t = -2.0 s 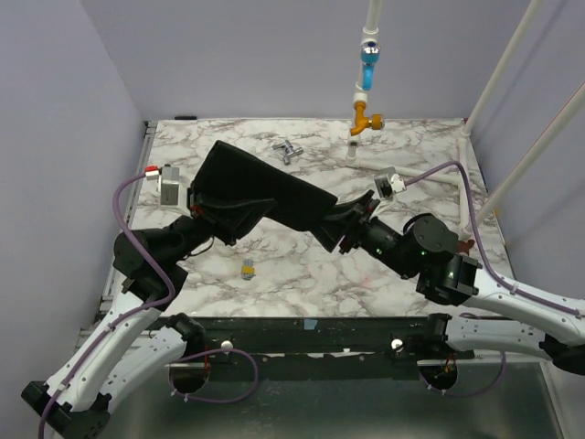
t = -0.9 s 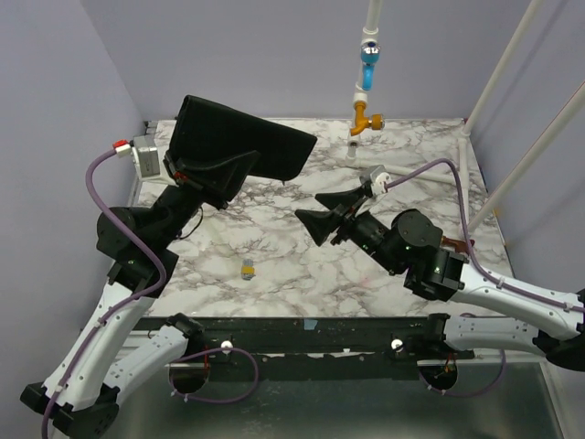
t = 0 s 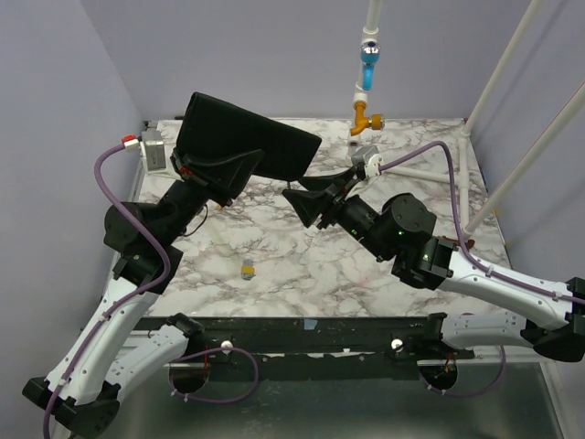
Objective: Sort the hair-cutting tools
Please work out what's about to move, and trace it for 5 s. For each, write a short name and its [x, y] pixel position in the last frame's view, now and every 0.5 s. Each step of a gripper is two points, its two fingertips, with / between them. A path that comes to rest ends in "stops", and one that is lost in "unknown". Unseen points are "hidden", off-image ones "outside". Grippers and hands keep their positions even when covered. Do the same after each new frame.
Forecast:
black zippered case: [246, 139] [248, 138] [250, 137] [250, 138] [250, 140] [249, 148] [246, 154] stops
robot's left gripper: [257, 144]/[259, 147] [260, 143]/[263, 146] [261, 143]/[263, 145] [260, 144]/[263, 147] [261, 146]/[264, 148] [259, 155]/[262, 157] [259, 160]/[262, 162] [253, 164]/[256, 166] [252, 159]/[254, 162] stops
robot's right gripper: [283, 190]/[297, 179] [283, 186]/[295, 177] [284, 184]/[288, 180] [288, 182]/[288, 182] [294, 180]/[294, 180] [298, 183]/[298, 183] [312, 182]/[312, 182] [319, 180]/[330, 173] [289, 207]/[303, 192] [278, 204]/[289, 192] [279, 196]/[288, 187]

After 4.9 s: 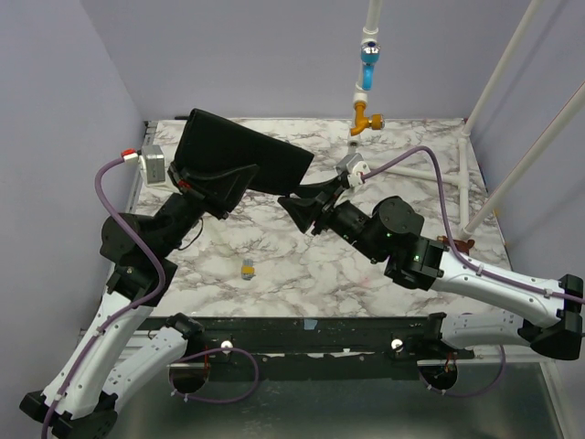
black zippered case: [241, 154] [240, 154] [244, 156] [245, 170] [237, 161] [256, 149] [264, 176] [278, 209] [282, 215] [285, 207] [288, 199]
robot's left gripper: [252, 159]/[255, 162] [252, 159]/[254, 162] [255, 164]/[257, 166] [255, 182]/[258, 184] [249, 172]/[250, 173] [261, 154]/[259, 154] [270, 182]/[268, 183] [280, 224]/[279, 226] [292, 214]/[287, 220] [294, 216]/[287, 222] [289, 224]/[286, 229]
robot's right gripper: [278, 198]/[290, 187] [285, 194]/[285, 194] [295, 190]/[295, 190] [335, 164]/[335, 164] [314, 185]/[334, 173] [337, 203]/[350, 182] [301, 209]/[313, 190] [298, 225]/[298, 214] [294, 234]/[293, 234] [293, 221]/[294, 220] [295, 214]/[296, 214]

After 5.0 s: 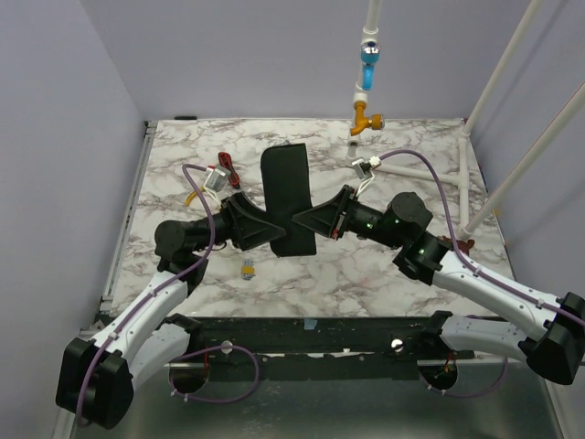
black zippered case: [288, 199] [286, 199] [284, 198] [272, 178] [260, 156] [248, 135] [251, 137] [250, 139] [247, 140] stops
robot's left gripper: [288, 223]/[286, 229] [291, 232]/[290, 234] [290, 234]/[289, 235] [271, 194]/[271, 196] [284, 175]/[286, 177] [278, 166]/[280, 168] [281, 167]/[282, 169] [282, 171]/[283, 172] [278, 171]/[280, 173] stops
robot's right gripper: [295, 215]/[296, 214] [293, 214]/[294, 213] [292, 213]/[293, 212] [313, 211]/[323, 197] [278, 232]/[291, 214] [283, 210]/[295, 197] [275, 209]/[285, 198] [271, 206]/[279, 198] [271, 201]/[275, 197] [267, 202]/[272, 197] [266, 201]/[266, 201]

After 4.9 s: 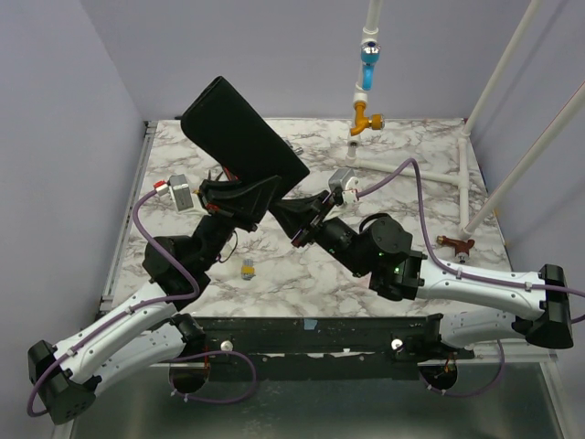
black zippered case: [244, 141] [247, 146] [250, 150] [251, 153] [234, 148] [236, 151] [279, 179] [314, 170] [307, 184] [296, 207] [293, 215]
robot's left gripper: [276, 173]/[277, 174] [275, 178]/[277, 179] [276, 179]/[278, 181] [276, 181]/[278, 183] [250, 177]/[252, 179] [257, 182]/[258, 184] [289, 219]/[289, 220] [276, 223]/[280, 231] [254, 216]/[266, 223] [276, 223]/[280, 229] [283, 224]/[280, 232]
robot's right gripper: [266, 201]/[266, 200] [269, 203]/[269, 203] [277, 205]/[277, 205] [286, 205]/[286, 205] [308, 199]/[308, 199] [325, 175]/[330, 164] [305, 200]/[301, 190] [308, 185]/[309, 185] [302, 200]/[303, 200] [299, 220]/[300, 221] [298, 223]/[298, 223]

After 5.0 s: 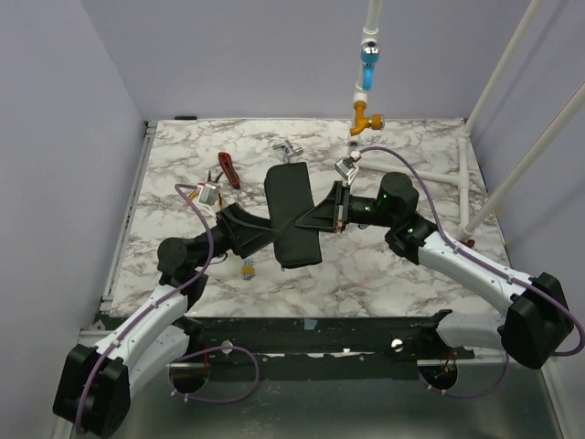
black zippered case: [292, 215] [290, 216] [288, 216] [289, 223] [287, 229] [287, 231] [274, 226] [255, 217] [256, 217] [255, 211] [251, 210]
robot's left gripper: [283, 224]/[281, 231] [290, 226]/[289, 226] [288, 227]/[288, 227] [283, 222]/[284, 222] [284, 225]/[286, 224] [285, 227]/[285, 227] [277, 229]/[278, 229] [252, 217]/[252, 216] [255, 217]/[255, 215] [255, 212]/[256, 211] [258, 225]/[261, 225]
robot's right gripper: [297, 223]/[297, 223] [293, 223]/[294, 224] [292, 224]/[294, 229] [296, 238]/[296, 238] [295, 243]/[295, 244] [296, 245]/[296, 246] [295, 242]/[296, 250] [297, 244]/[297, 248] [284, 239]/[282, 246] [278, 246]/[277, 246] [276, 243]/[276, 243]

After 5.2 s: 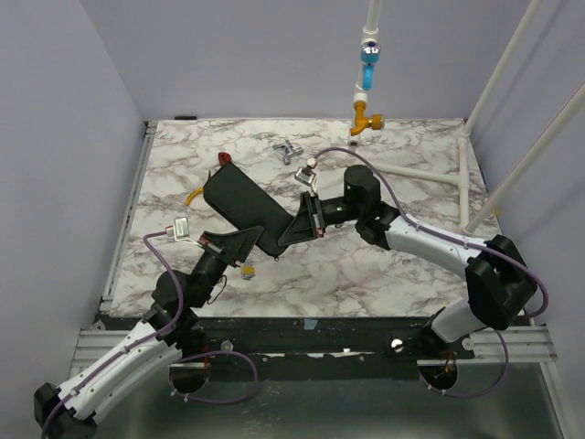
black zippered case: [250, 209] [247, 193] [225, 168] [223, 175] stops
robot's left gripper: [262, 227]/[262, 227] [257, 212]/[258, 213] [243, 188]/[244, 189] [242, 194]/[243, 195] [242, 192]/[243, 193] [241, 193]/[241, 194] [238, 193]/[238, 195] [238, 194]/[238, 195] [236, 195]/[236, 196] [231, 194]/[232, 196] [236, 196]/[237, 197]
robot's right gripper: [278, 244]/[278, 244] [286, 234]/[292, 226] [281, 247]/[290, 226] [272, 234]/[282, 210] [250, 234]/[265, 210] [254, 220]/[260, 213] [250, 229]/[260, 216] [250, 230]/[260, 218] [255, 223]/[258, 219] [257, 219]/[258, 219] [264, 217]/[264, 217]

